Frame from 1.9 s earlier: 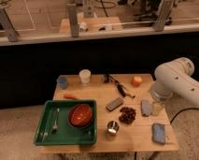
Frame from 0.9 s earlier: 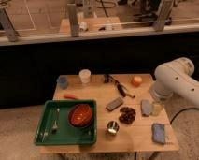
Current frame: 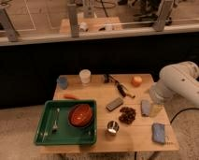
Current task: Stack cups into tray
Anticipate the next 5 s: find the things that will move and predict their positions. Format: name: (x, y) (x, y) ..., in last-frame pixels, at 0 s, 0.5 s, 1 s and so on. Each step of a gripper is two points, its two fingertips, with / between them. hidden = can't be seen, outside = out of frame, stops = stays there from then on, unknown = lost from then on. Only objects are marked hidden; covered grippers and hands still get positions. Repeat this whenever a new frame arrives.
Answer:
shiny steel cup: (113, 128) (113, 128) (113, 128) (113, 128) (113, 128) (113, 128) (113, 128) (113, 129) (112, 130) (112, 119) (111, 106)
robot's right gripper: (151, 116)/(145, 93) (131, 122)/(122, 99) (127, 124)/(116, 102) (125, 131)/(112, 109) (122, 138)/(108, 116) (121, 142)/(108, 121) (122, 145)/(108, 124) (122, 146)/(109, 126) (116, 140)/(111, 133) (114, 128)/(113, 127) (112, 109)/(111, 108)

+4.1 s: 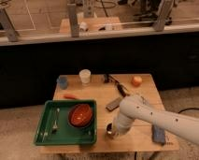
shiny steel cup: (112, 130) (112, 116) (111, 103) (110, 99) (109, 92) (100, 80) (88, 69) (83, 66) (81, 66) (82, 67) (83, 68)
robot's right gripper: (114, 139)/(111, 134) (114, 125)/(113, 124) (111, 107)/(110, 106) (111, 106)/(110, 105) (109, 98)/(109, 97) (102, 85)/(101, 84) (91, 73)/(90, 72) (86, 70)/(85, 69) (85, 70)/(85, 69) (84, 71)/(83, 71) (86, 74)/(83, 71)

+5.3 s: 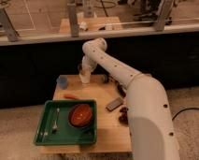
shiny steel cup: (83, 70) (84, 75) (85, 77) (85, 78) (85, 78) (86, 78) (86, 78) (86, 78) (86, 78) (86, 78) (84, 78)
robot's right gripper: (87, 77)/(81, 69) (91, 81)/(80, 67) (90, 81)/(80, 66) (90, 81)/(80, 67) (86, 82)/(75, 68) (74, 83)/(60, 71) (76, 83)/(62, 71) (83, 84)/(71, 71) (85, 86)/(74, 74) (88, 86)/(78, 73) (87, 84)/(80, 75)

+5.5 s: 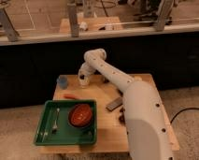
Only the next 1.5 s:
shiny steel cup: (83, 78) (77, 80) (74, 81) (74, 83)
white plastic cup: (83, 79) (77, 81) (74, 82) (74, 85)
robot's right gripper: (82, 79)/(81, 77) (75, 79)/(74, 78) (71, 81)/(70, 80) (73, 82)/(72, 82)

